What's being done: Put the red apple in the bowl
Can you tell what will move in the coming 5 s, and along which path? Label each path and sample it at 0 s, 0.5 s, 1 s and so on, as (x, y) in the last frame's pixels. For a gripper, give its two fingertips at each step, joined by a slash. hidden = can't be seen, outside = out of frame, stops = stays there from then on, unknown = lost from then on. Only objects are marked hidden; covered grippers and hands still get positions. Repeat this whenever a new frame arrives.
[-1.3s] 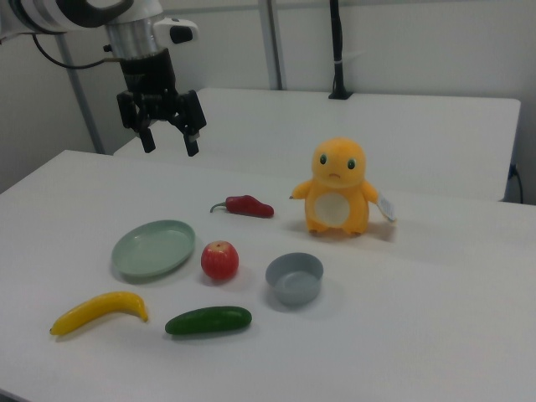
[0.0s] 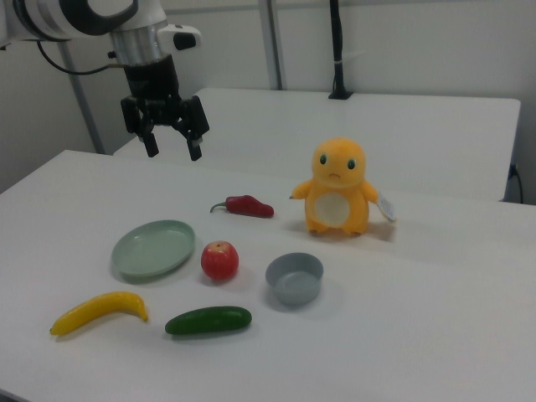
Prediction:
red apple: (219, 260) (219, 260) (219, 260) (219, 260) (219, 260) (219, 260) (222, 259) (225, 257) (222, 235) (222, 211) (260, 229)
gripper: (196, 159)/(157, 156) (188, 174)/(147, 171) (198, 174)/(158, 171) (210, 195)/(170, 194) (225, 224)/(187, 221) (237, 249)/(200, 247) (241, 259)/(204, 257) (238, 259)/(209, 258) (226, 233)/(197, 231) (233, 209)/(204, 206) (303, 221)/(271, 220)

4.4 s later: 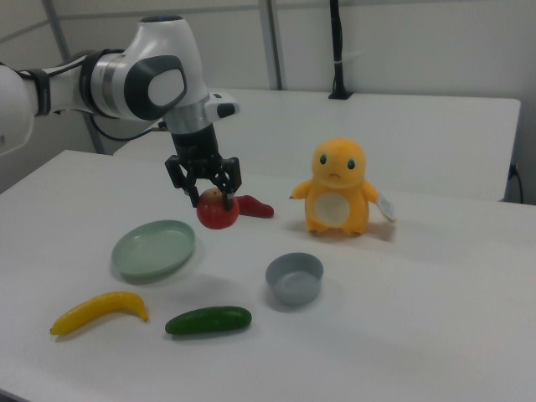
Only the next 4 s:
red apple: (218, 209) (255, 227) (293, 245) (305, 257) (301, 265) (298, 274) stops
gripper: (229, 208)/(200, 206) (294, 219)/(262, 217) (319, 243)/(288, 240) (311, 263)/(281, 260) (310, 267)/(279, 264) (314, 265)/(274, 261) (314, 259)/(274, 255) (272, 224)/(233, 221) (191, 187)/(152, 186)

